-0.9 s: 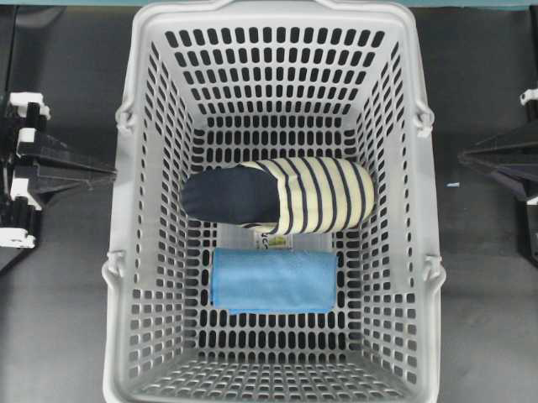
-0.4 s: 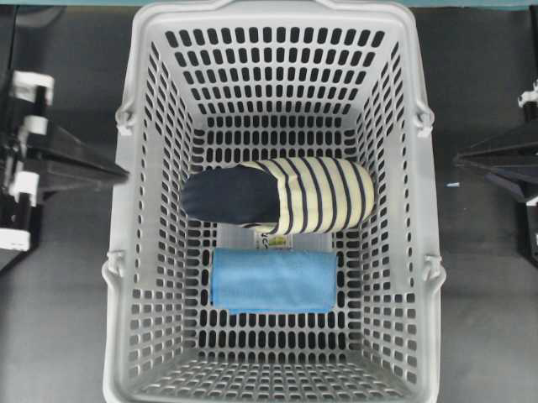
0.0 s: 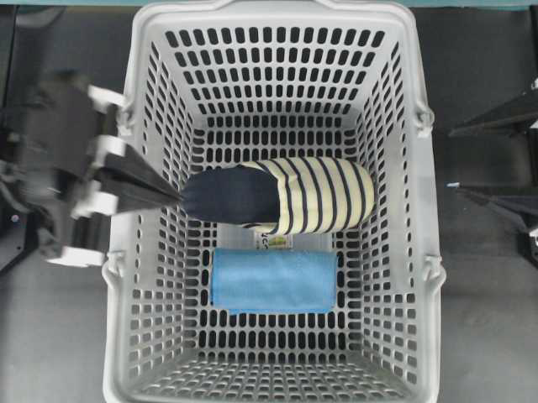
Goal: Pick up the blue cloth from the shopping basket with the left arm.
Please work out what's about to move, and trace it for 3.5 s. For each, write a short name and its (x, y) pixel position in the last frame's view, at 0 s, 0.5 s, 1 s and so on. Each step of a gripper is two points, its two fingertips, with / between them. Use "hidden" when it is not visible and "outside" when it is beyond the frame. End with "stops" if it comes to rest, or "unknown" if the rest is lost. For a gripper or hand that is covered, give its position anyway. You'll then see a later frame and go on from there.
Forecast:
blue folded cloth: (274, 281) (274, 281) (274, 281) (274, 281) (272, 278) (270, 264) (268, 254) (266, 248)
robot's left gripper: (198, 193)/(197, 200) (268, 192)/(257, 267) (309, 238)/(303, 303) (294, 246)/(290, 306) (288, 260)/(286, 292) (322, 262)/(321, 278) (302, 238)/(301, 256) (303, 235)/(302, 253)

